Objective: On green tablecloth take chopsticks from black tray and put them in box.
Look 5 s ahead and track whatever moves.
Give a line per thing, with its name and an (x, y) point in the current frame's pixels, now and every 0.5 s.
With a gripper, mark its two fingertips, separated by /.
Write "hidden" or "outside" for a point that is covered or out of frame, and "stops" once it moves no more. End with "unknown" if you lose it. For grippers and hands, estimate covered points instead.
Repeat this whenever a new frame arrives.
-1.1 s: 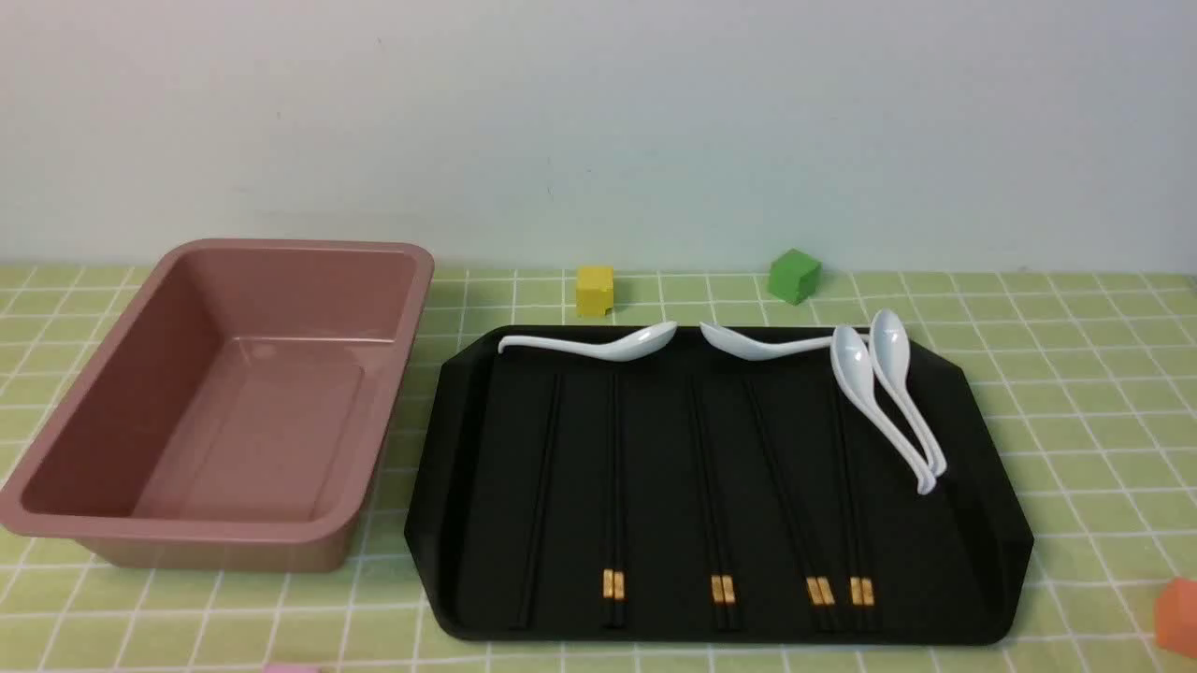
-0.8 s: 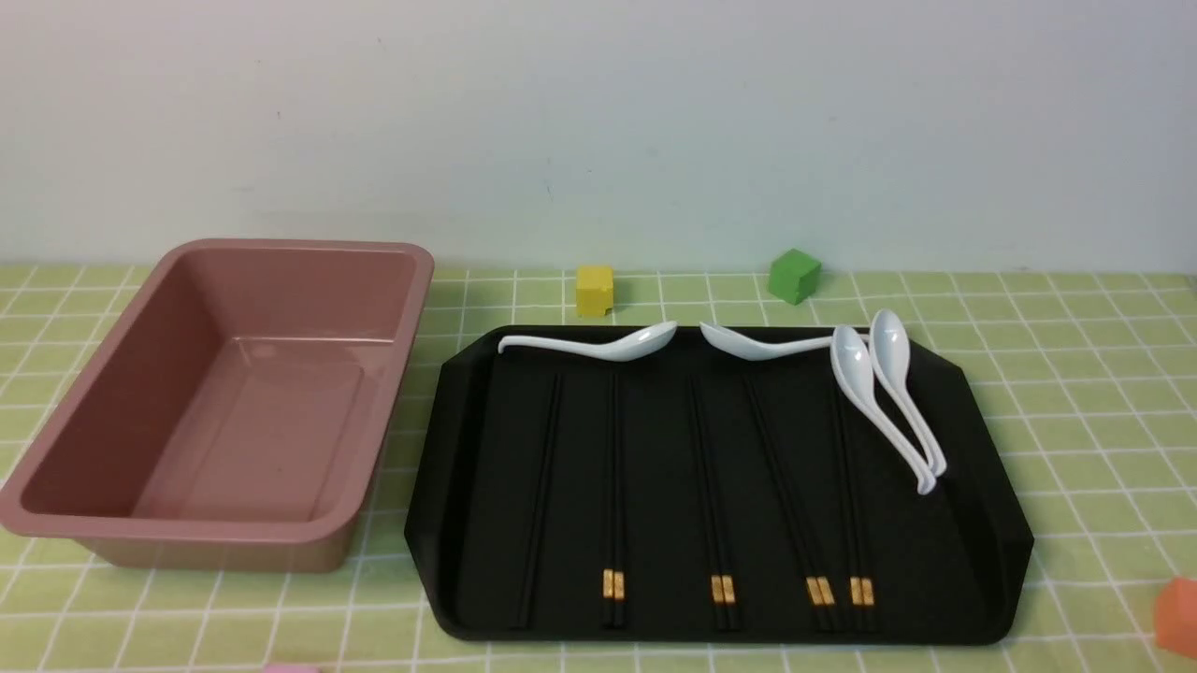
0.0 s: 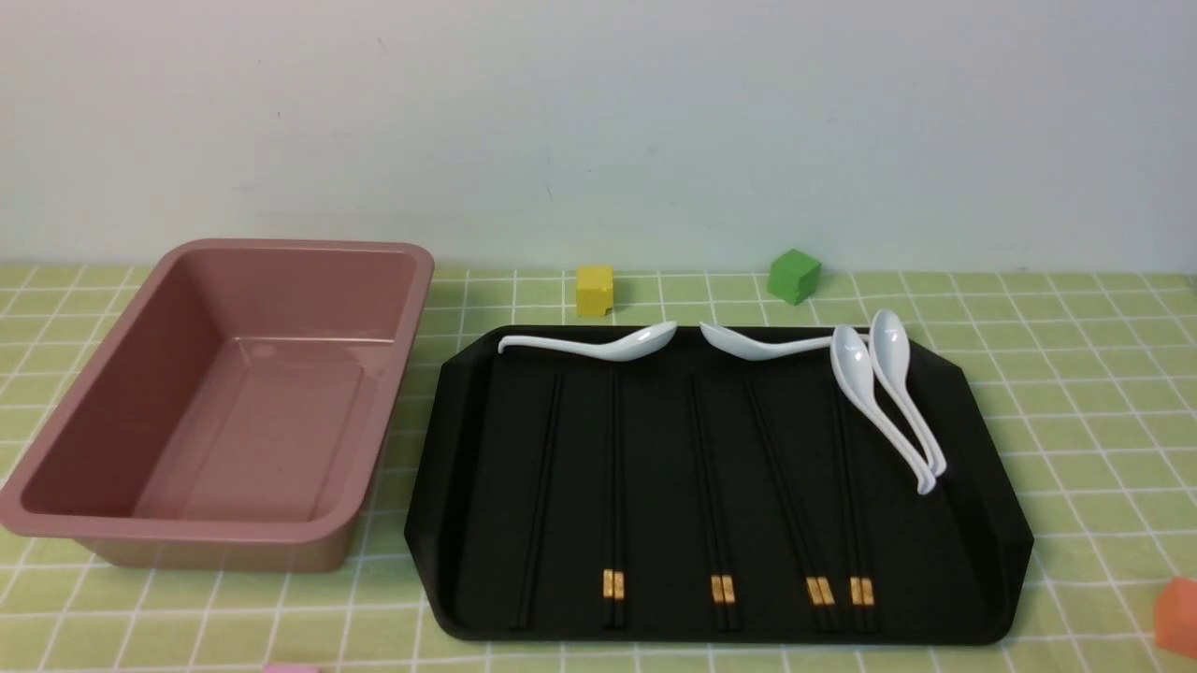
plain black pair of chopsticks: (541, 501) (541, 501) (541, 501) (541, 501) (541, 501) (540, 501) (540, 501) (539, 501) (394, 402) (226, 300) (253, 420)
robot's left gripper: outside outside (104, 633)/(67, 600) (283, 523)/(283, 523) (517, 494)/(518, 494) (522, 518)/(552, 521) (510, 494)/(545, 495) (524, 501)/(545, 501) (569, 370)/(582, 367) (188, 303)/(202, 297) (202, 408)/(228, 399)

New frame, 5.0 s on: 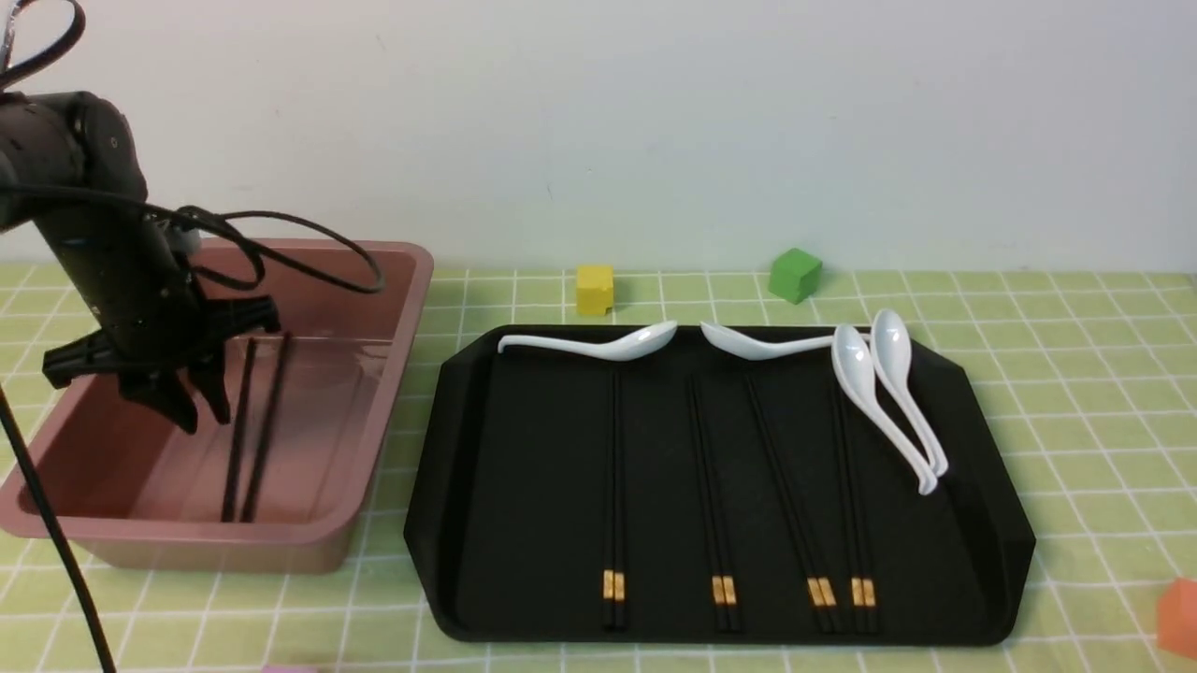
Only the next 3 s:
robot's left gripper: (201, 409)/(227, 400) (123, 293)/(123, 293) (134, 514)/(134, 514) (55, 543)/(55, 543) (58, 641)/(58, 641) outside outside

